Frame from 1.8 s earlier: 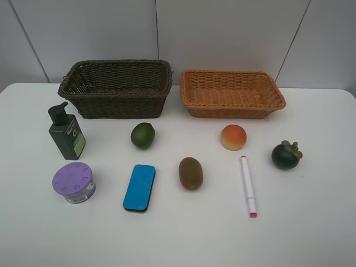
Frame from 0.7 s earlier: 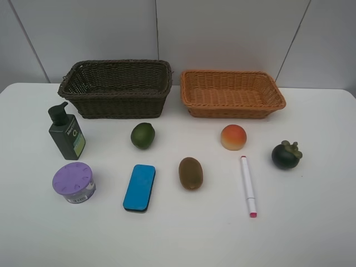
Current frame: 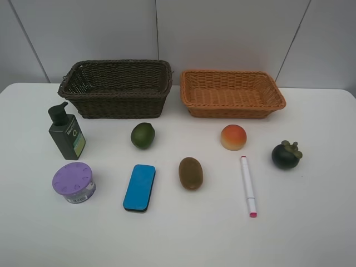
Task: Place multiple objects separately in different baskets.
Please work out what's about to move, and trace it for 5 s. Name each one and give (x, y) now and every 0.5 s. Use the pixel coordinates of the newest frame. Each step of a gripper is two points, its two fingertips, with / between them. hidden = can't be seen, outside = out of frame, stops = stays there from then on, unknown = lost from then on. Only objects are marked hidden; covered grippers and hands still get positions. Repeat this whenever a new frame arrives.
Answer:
dark mangosteen: (286, 156) (286, 156) (286, 156) (286, 156) (286, 156) (286, 156) (287, 148) (288, 108) (274, 75) (261, 82) (262, 92)
black robot gripper: outside (335, 101)/(355, 99) (299, 127)/(341, 125) (280, 145)/(317, 144) (272, 158)/(307, 157) (274, 160)/(302, 159) (275, 153)/(302, 152) (275, 113)/(303, 113) (262, 78)/(288, 79) (250, 85)/(273, 86) (251, 95)/(275, 97)

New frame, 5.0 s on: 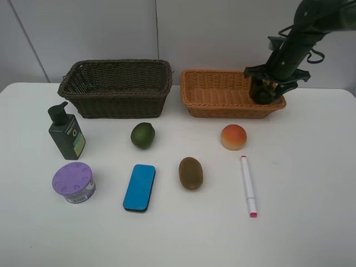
dark mangosteen: (263, 93) (257, 88) (255, 86) (254, 85) hidden (254, 85) hidden hidden hidden hidden (254, 85)
orange-red peach: (234, 137) (234, 137) (234, 137) (234, 137) (234, 137) (234, 137) (234, 137) (234, 138) (236, 134) (247, 115) (257, 95)
black robot gripper: (251, 96)/(275, 98) (249, 94)/(279, 95) (254, 84)/(287, 86) (248, 90)/(283, 93) (230, 117)/(265, 121) (219, 134)/(253, 138) (218, 139)/(250, 144) (220, 143)/(245, 146) (224, 139)/(247, 141) (235, 119)/(258, 121) (247, 99)/(268, 101)

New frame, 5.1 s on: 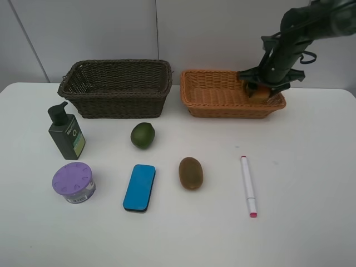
orange-red peach: (259, 92) (258, 97) (256, 100) (256, 100) (256, 100) hidden (256, 100) stops
black robot gripper: (249, 96)/(270, 97) (245, 100)/(271, 100) (242, 102)/(272, 102) (243, 102)/(275, 102) (251, 98)/(289, 102) (235, 138)/(277, 142) (232, 169)/(273, 172) (230, 186)/(270, 188) (229, 190)/(268, 191) (231, 193)/(267, 193) (241, 193)/(258, 193)

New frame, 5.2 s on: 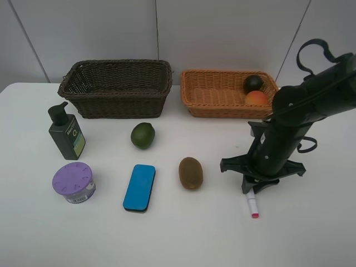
white marker with pink ends: (249, 187) (253, 170) (253, 100) (215, 38) (165, 40) (153, 53) (148, 67) (145, 81) (144, 93) (141, 95) (141, 95)
black robot gripper: (245, 194)/(255, 193) (249, 178)/(260, 177) (250, 110)/(262, 109) (212, 46)/(222, 46) (161, 50)/(170, 53) (149, 63)/(157, 67) (145, 78)/(152, 82) (140, 85)/(147, 91) (135, 83)/(142, 92) (135, 83)/(142, 92) (134, 64)/(141, 74)

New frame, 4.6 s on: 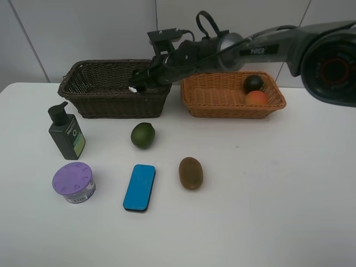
black robot gripper: (135, 83)/(142, 92) (134, 59)/(142, 68) (157, 84)/(184, 86) (173, 123)/(215, 118) (169, 163)/(211, 156) (167, 176)/(208, 169) (168, 179)/(207, 175) (171, 176)/(209, 173) (173, 176)/(209, 173) (177, 177)/(205, 176) (180, 179)/(206, 177)

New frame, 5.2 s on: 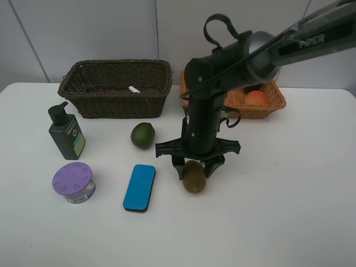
brown kiwi: (194, 176) (200, 136) (221, 73) (228, 81) (230, 86) (231, 85) (234, 84) stops
black robot gripper: (181, 180)/(207, 178) (185, 139)/(214, 136) (207, 76)/(233, 74) (218, 84)/(240, 84) (221, 88)/(242, 88) (217, 90)/(243, 90) (215, 91)/(245, 91) (207, 86)/(240, 86) (193, 86)/(231, 89) (216, 72)/(264, 77) (265, 43)/(323, 47)

